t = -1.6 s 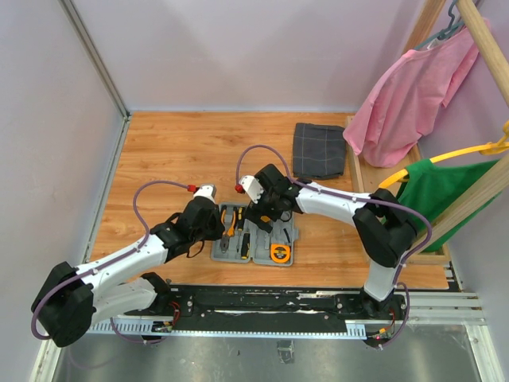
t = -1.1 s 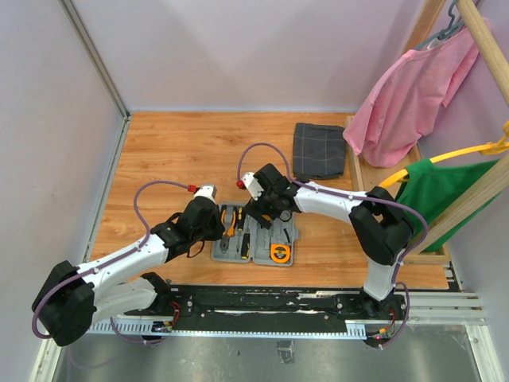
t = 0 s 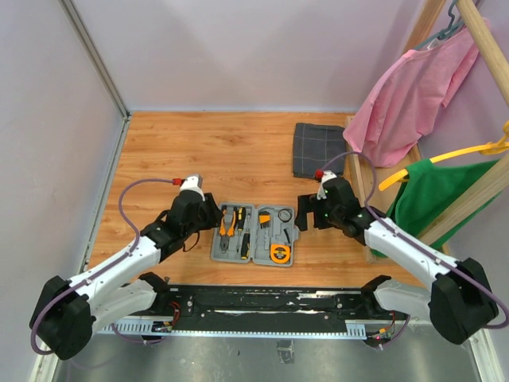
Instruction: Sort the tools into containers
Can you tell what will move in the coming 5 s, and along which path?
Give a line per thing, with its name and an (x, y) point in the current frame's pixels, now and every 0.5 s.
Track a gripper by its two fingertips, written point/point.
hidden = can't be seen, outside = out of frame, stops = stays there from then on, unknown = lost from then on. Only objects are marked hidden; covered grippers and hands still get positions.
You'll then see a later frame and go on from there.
grey tool case: (253, 234) (253, 234) (253, 234) (254, 232) (254, 231) (254, 231) (254, 231) (254, 231) (254, 230) (259, 228) (265, 226)
robot's left gripper: (211, 214)/(222, 213) (204, 222)/(224, 215) (207, 221)/(226, 214) (210, 223)/(230, 218) (215, 228)/(234, 223) (215, 228)/(234, 223) (216, 229)/(235, 224) (219, 229)/(237, 225) (219, 227)/(237, 224) (223, 210)/(242, 208) (247, 210)/(263, 212)
robot's right gripper: (296, 221)/(321, 217) (292, 231)/(306, 233) (292, 234)/(296, 235) (294, 230)/(295, 230) (294, 224)/(298, 225) (294, 224)/(298, 225) (294, 226)/(295, 227) (294, 227)/(295, 227) (294, 226)/(295, 226) stops

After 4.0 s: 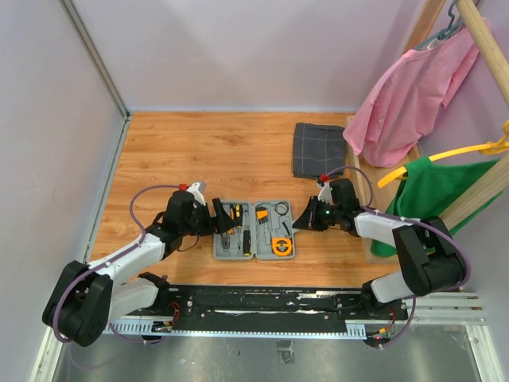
grey tool case: (254, 230) (260, 228) (266, 226) (271, 225) (274, 225) stops
robot's left gripper: (219, 226)/(237, 223) (224, 209)/(243, 207) (248, 211)/(264, 213) (255, 218)/(270, 219) (250, 218)/(268, 219) (252, 218)/(271, 220) (256, 224)/(274, 227) (259, 222)/(274, 222) (260, 222)/(275, 222) (260, 222)/(275, 222) (259, 227)/(275, 227)
robot's right gripper: (293, 226)/(295, 226) (293, 223)/(294, 224) (292, 222)/(293, 223) (292, 223)/(293, 223) (296, 225)/(301, 226) (302, 220)/(313, 222) (298, 223)/(311, 227) (294, 224)/(306, 227) (292, 224)/(302, 228) (290, 226)/(299, 228) (289, 226)/(297, 227)

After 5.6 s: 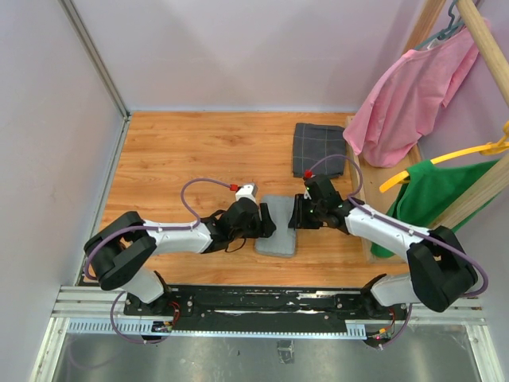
grey tool case: (277, 226) (277, 226) (276, 225) (278, 230) (279, 231) (279, 231) (276, 228) (266, 218) (254, 208) (247, 201) (247, 201)
robot's left gripper: (260, 228)/(276, 228) (261, 228)/(277, 228) (260, 228)/(276, 228) (260, 231)/(278, 233) (242, 214)/(263, 217) (214, 205)/(237, 204) (209, 207)/(232, 206) (204, 208)/(227, 207) (195, 206)/(220, 204) (187, 201)/(212, 198) (170, 196)/(198, 192)
robot's right gripper: (289, 225)/(296, 225) (289, 226)/(296, 226) (288, 226)/(294, 226) (291, 224)/(296, 224) (291, 227)/(305, 223) (287, 260)/(306, 249) (281, 257)/(300, 239) (273, 248)/(287, 226) (255, 229)/(268, 207) (258, 215)/(275, 193) (303, 214)/(331, 201)

